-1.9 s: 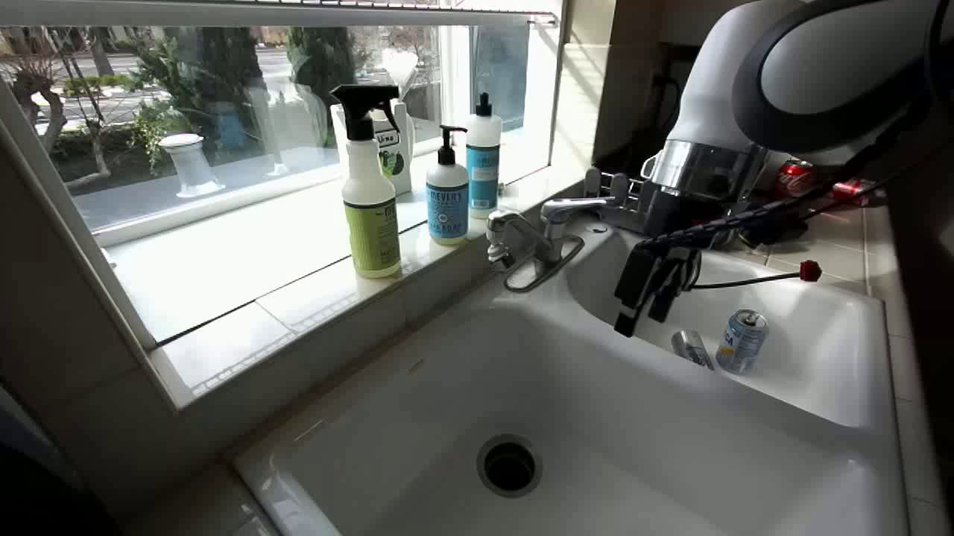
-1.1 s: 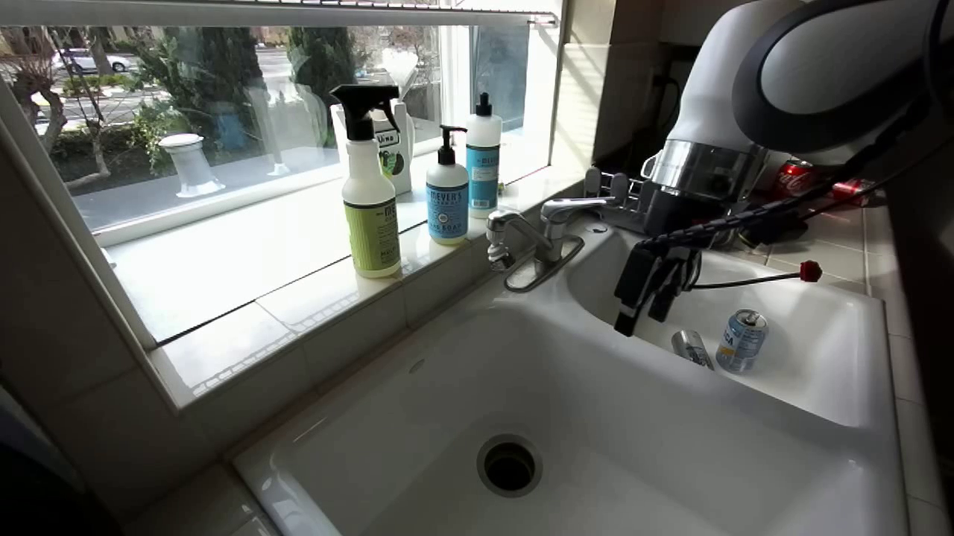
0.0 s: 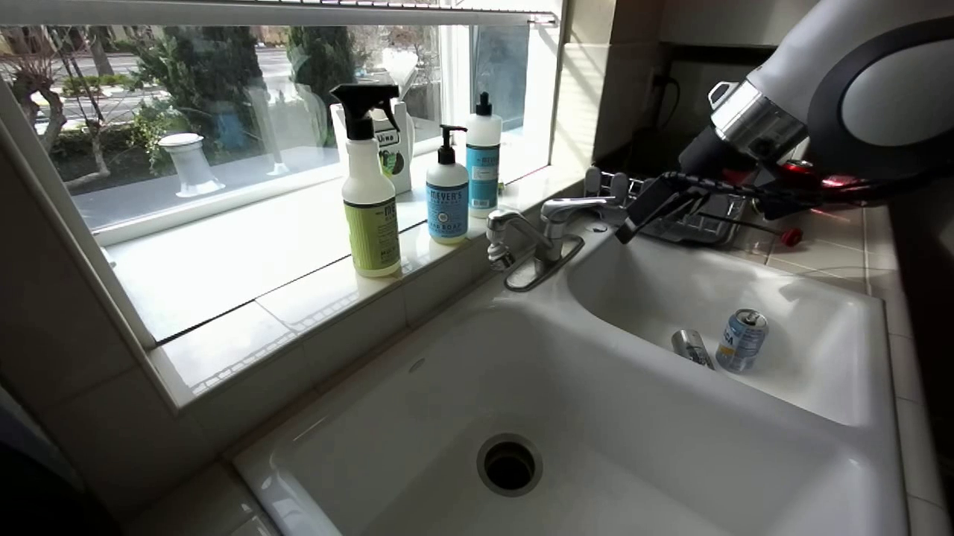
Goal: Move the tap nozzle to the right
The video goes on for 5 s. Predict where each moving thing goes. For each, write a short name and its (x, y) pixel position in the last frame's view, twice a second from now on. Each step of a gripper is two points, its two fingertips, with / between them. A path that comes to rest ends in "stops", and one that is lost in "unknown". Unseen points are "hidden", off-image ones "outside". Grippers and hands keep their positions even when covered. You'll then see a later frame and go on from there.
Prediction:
gripper: (653, 232)/(621, 240) (649, 225)/(617, 231) (635, 213)/(612, 218) (617, 218)/(612, 220) (608, 212)/(608, 212) (605, 205)/(604, 205) (599, 199)/(599, 199) (597, 196)/(597, 196) stops

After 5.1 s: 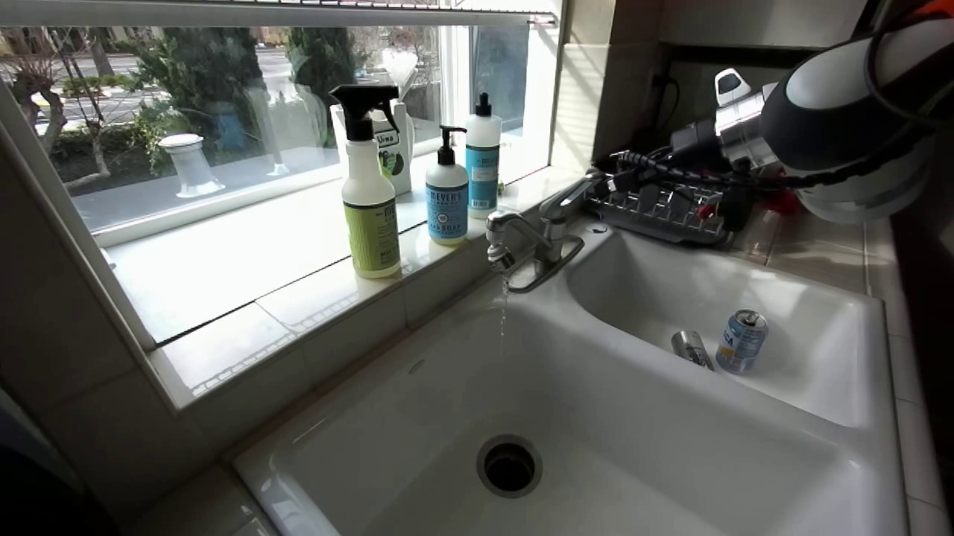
gripper: (594, 190)/(594, 191) (597, 193)/(596, 193) (600, 199)/(600, 199) (609, 205)/(609, 205) (613, 214)/(613, 214) (619, 223)/(619, 224) (627, 229)/(624, 232) (643, 203)/(640, 217) (667, 175)/(668, 191) (674, 170)/(677, 184) (674, 171)/(677, 186)

